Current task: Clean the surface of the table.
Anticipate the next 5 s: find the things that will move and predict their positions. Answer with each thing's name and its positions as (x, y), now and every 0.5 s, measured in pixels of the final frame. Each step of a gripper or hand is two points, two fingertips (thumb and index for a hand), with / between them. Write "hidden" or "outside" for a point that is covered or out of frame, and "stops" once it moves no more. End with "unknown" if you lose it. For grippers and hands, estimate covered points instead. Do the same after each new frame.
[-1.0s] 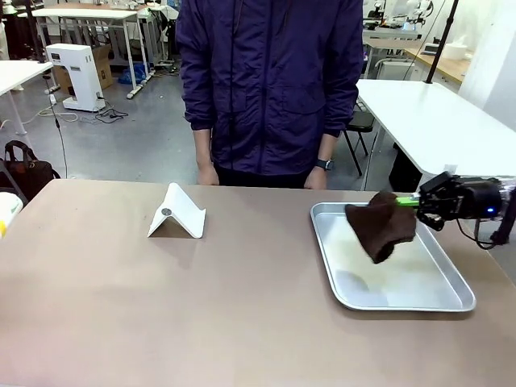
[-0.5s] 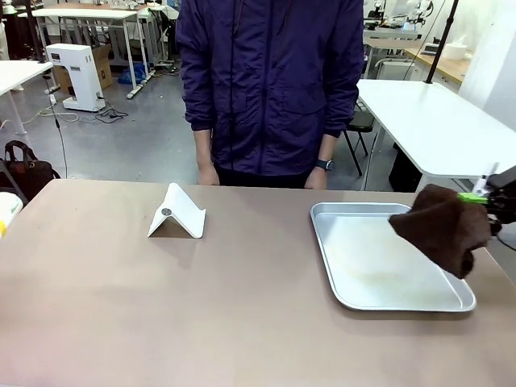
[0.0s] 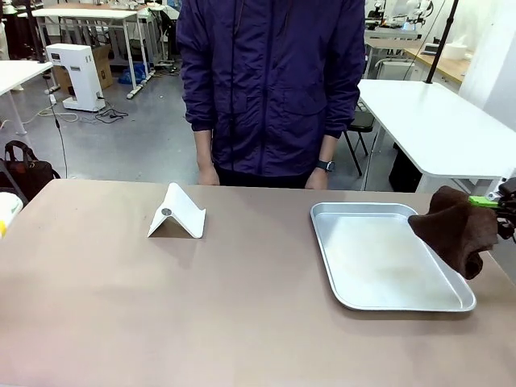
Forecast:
brown cloth: (456, 230) (454, 230) (454, 230) (445, 227) (386, 212) (301, 205) (263, 227) (264, 245) (271, 249) stops
pink lint roller with black handle: (6, 211) (6, 211) (6, 211) (7, 210) (35, 192) (105, 169) (174, 176) (190, 192) (191, 194) (188, 195) (186, 197)
robot's left gripper: outside outside outside outside outside (77, 147)/(75, 156) (158, 163)/(152, 168) (176, 179)/(170, 183) (179, 179)/(172, 182) (180, 180)/(173, 184) (176, 184)/(169, 188)
robot's right gripper: (469, 206)/(471, 203) (467, 206)/(469, 203) (467, 206)/(469, 203) (466, 207)/(468, 203) (404, 187)/(405, 184) (293, 179)/(292, 176) (261, 208)/(260, 206) (268, 227)/(266, 225) (283, 237)/(281, 236) stops

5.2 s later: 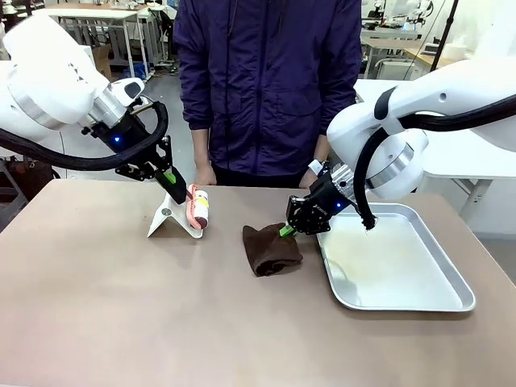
pink lint roller with black handle: (185, 198) (185, 200) (186, 201) (186, 200) (197, 205) (211, 212) (215, 214) stops
hand on the left: (214, 191)/(209, 201) (215, 192)/(210, 202) (217, 192)/(211, 202) (219, 193)/(213, 202) (221, 192)/(215, 201) (223, 191)/(218, 200) (226, 190)/(221, 199) stops
hand on the right: (300, 194)/(305, 204) (300, 194)/(305, 204) (302, 195)/(307, 205) (305, 196)/(309, 206) (306, 196)/(311, 206) (307, 196)/(312, 206) (309, 195)/(314, 205) stops
robot's left gripper: (175, 183)/(168, 186) (175, 186)/(169, 189) (177, 186)/(168, 190) (178, 185)/(159, 193) (177, 175)/(144, 189) (174, 177)/(141, 191) (173, 173)/(141, 190) (101, 169)/(93, 203) (66, 189)/(73, 226) (57, 186)/(65, 224) (58, 186)/(67, 225)
robot's right gripper: (284, 237)/(281, 236) (284, 237)/(281, 236) (285, 238)/(280, 234) (291, 241)/(276, 231) (297, 243)/(274, 226) (298, 244)/(273, 226) (304, 236)/(279, 218) (375, 221)/(360, 189) (393, 220)/(391, 181) stops

